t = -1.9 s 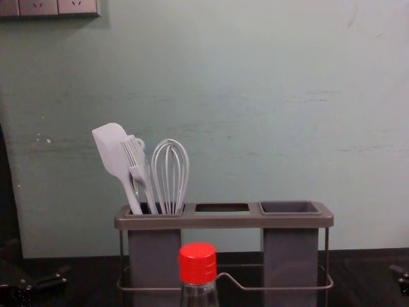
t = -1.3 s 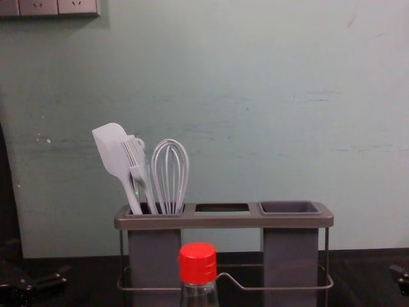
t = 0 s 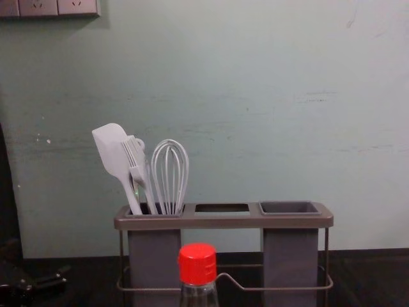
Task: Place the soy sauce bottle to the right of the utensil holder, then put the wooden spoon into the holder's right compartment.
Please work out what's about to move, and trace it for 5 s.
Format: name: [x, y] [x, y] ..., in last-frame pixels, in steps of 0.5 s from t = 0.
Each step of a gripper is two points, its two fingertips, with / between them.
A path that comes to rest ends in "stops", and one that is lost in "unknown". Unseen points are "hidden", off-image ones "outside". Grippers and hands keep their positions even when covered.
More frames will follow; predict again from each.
soy sauce bottle with red cap: [198, 285] [198, 285] [198, 285] [198, 285] [198, 285] [199, 284] [199, 284] [200, 283] [202, 276] [235, 251] [320, 255]
robot's right gripper: outside outside [355, 244]/[370, 208] [252, 306]/[279, 256] [198, 293]/[234, 250] [172, 284]/[213, 245] [167, 277]/[208, 241] [176, 268]/[200, 247] [179, 253]/[195, 239] [216, 192]/[231, 181] [351, 199]/[363, 187]

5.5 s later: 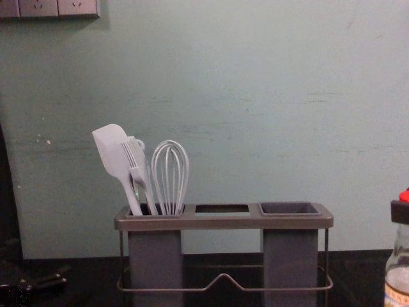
soy sauce bottle with red cap: [405, 258] [390, 257] [374, 256] [362, 256] [364, 257] stops
robot's right gripper: [397, 211]/outside [382, 202]/[396, 193] [349, 204]/[362, 196] [347, 208]/[361, 200] [351, 210]/[364, 202] [351, 214]/[364, 206] [348, 219]/[367, 208] [341, 223]/[375, 203] [344, 219]/[379, 199] [359, 173]/[395, 152] [324, 162]/[356, 136]

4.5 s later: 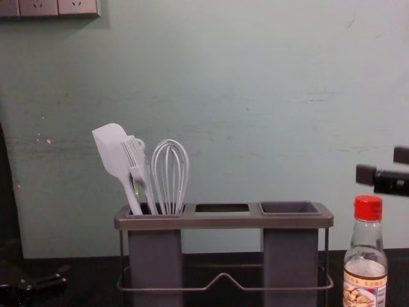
robot's right gripper: [359, 173]/[395, 152] [324, 162]/[356, 136] outside/[310, 263] outside outside outside outside outside outside outside outside

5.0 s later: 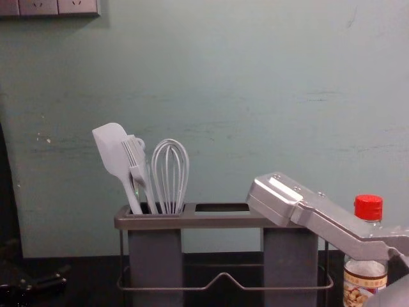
wooden spoon: hidden hidden hidden [280, 240] [286, 152] [273, 99] [271, 94] [266, 108] [262, 124] [263, 141] [268, 160]
robot's right gripper: outside outside outside/[259, 304] [218, 192]/[257, 170] [225, 78]/[264, 65] [223, 34]/[260, 20] [224, 41]/[259, 28] [221, 59]/[255, 45] [217, 77]/[250, 62] [219, 101]/[252, 85] [229, 127]/[262, 110]

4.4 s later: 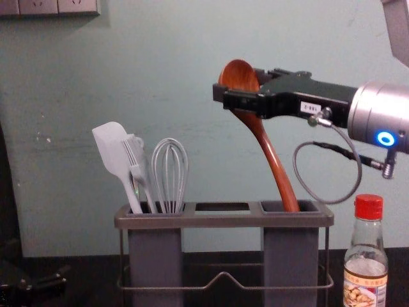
wooden spoon: [261, 138] [267, 156] [272, 175] [278, 193] [280, 197] [280, 199] [274, 205] [270, 210] stops
robot's right gripper: [217, 95]/[251, 79] [227, 123]/[260, 106] [235, 143]/[267, 124] [245, 153]/[277, 134] [252, 157]/[284, 139] [252, 158]/[284, 140] [250, 159]/[287, 139] [249, 160]/[288, 138] [252, 140]/[293, 118] [298, 111]/[346, 91] [395, 119]/outside

